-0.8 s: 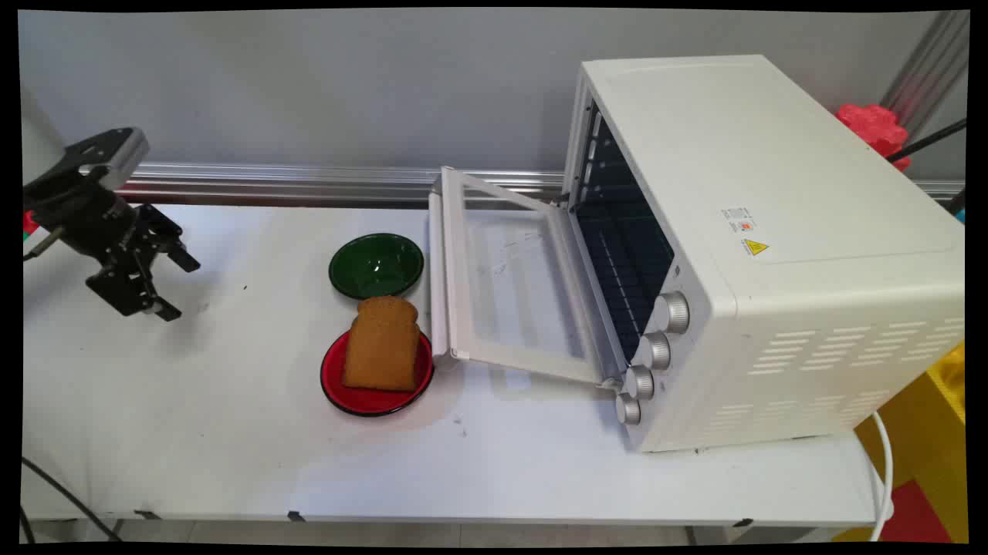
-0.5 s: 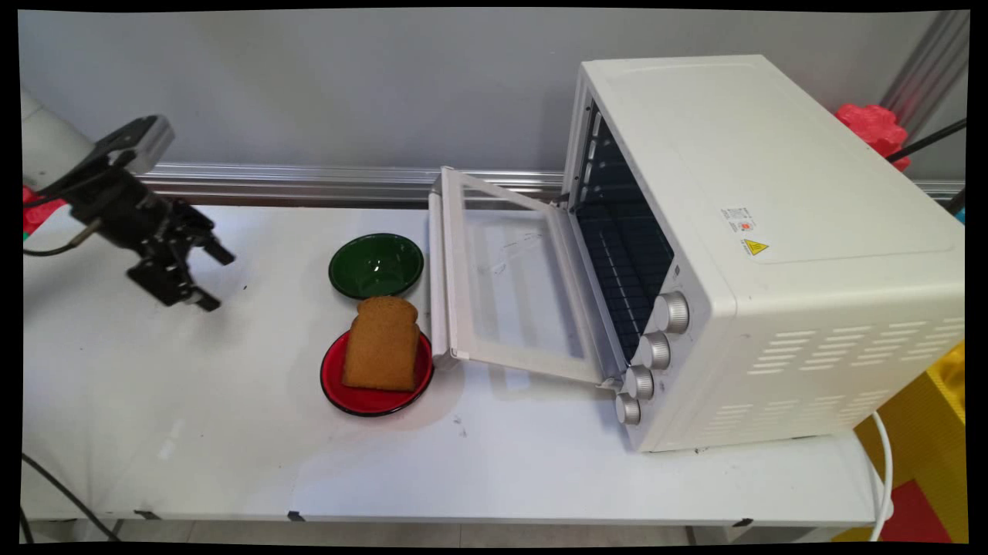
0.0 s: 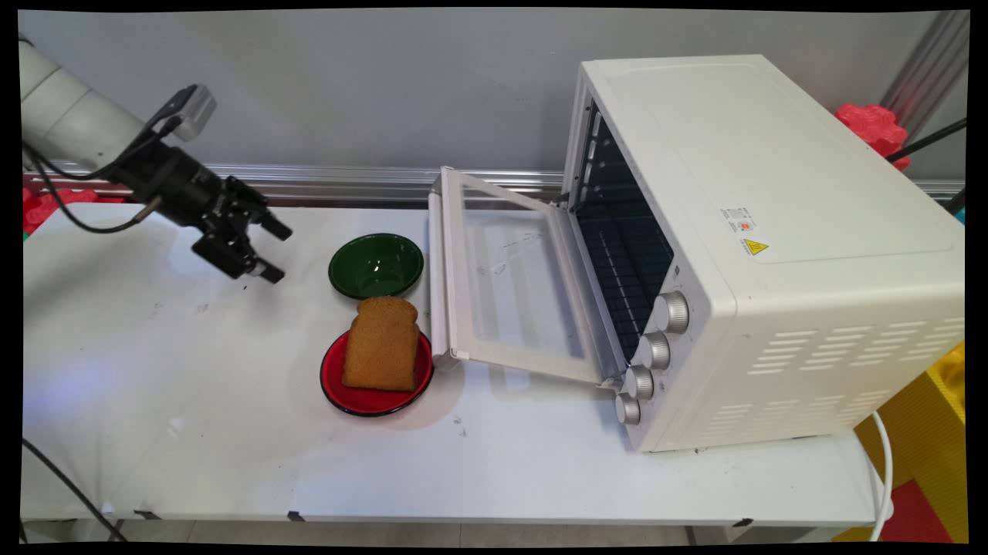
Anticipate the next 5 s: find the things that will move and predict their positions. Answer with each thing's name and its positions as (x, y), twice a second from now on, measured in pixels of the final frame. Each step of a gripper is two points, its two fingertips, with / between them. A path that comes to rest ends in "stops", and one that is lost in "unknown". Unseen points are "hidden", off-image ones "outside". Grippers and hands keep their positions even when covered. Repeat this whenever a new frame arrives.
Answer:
glass oven door with white frame: (509, 277) (509, 277) (509, 277) (509, 277) (509, 277) (509, 277) (509, 277) (509, 277) (510, 277) (514, 271) (524, 261)
black robot gripper: (279, 277)/(289, 234) (310, 258)/(317, 216) (322, 250)/(328, 211) (328, 242)/(333, 226) (337, 242)/(341, 234) (376, 266)/(379, 260) (412, 283)/(415, 276) (432, 288)/(435, 280) (444, 287)/(447, 280) (455, 281)/(458, 273) (470, 265)/(473, 257)

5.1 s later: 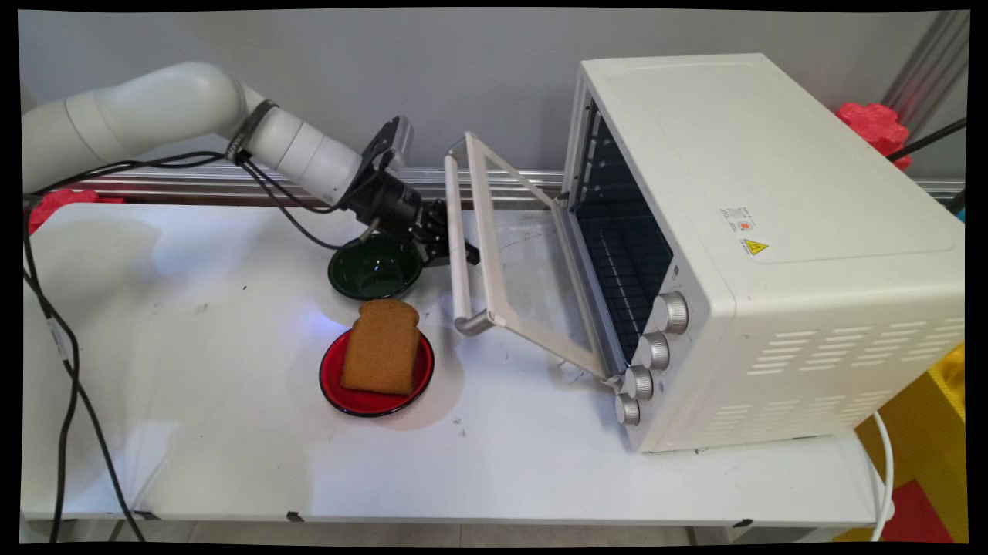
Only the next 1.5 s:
glass oven door with white frame: (528, 257) (542, 249) (554, 242) (586, 232)
black robot gripper: (474, 261)/(477, 253) (491, 236)/(494, 230) (503, 217)/(506, 211) (510, 209)/(514, 203)

